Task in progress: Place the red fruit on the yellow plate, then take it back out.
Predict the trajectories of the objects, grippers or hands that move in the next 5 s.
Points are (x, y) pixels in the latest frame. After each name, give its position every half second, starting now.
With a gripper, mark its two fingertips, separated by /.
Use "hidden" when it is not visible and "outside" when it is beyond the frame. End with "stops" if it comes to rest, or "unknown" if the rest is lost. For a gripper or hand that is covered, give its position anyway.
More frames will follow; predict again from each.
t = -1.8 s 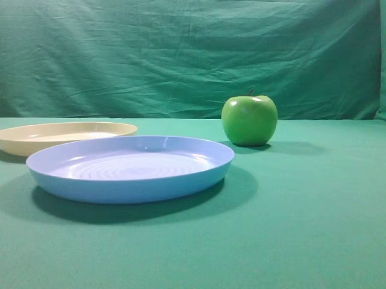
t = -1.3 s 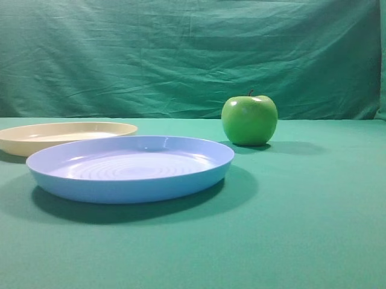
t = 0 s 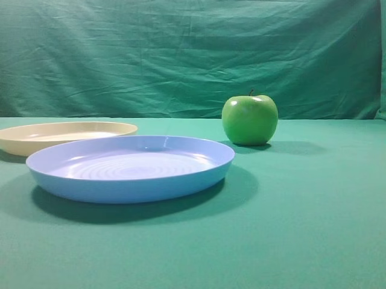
red and yellow peach: hidden hidden hidden hidden hidden hidden hidden (274, 32) (127, 30) (92, 89) (86, 119)
black robot gripper: outside outside outside outside outside outside outside (338, 69)/(368, 60) (85, 66)/(121, 55) (74, 102)/(114, 92) (60, 100)/(112, 98)

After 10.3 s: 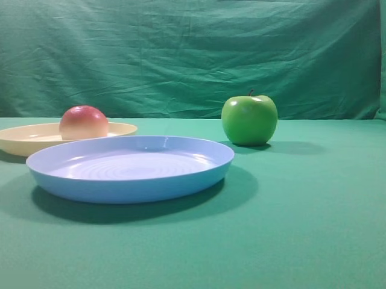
black robot gripper: outside outside outside outside outside outside (110, 42)/(118, 43) (92, 77)/(116, 74) (75, 111)/(113, 105) (65, 131)/(112, 122) outside

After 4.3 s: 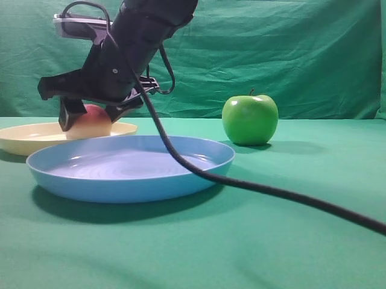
red and yellow peach: (88, 124) hidden hidden hidden hidden (385, 161) stops
black robot gripper: (65, 131)/(112, 122) outside outside outside outside (369, 158)/(385, 151) outside outside outside outside outside

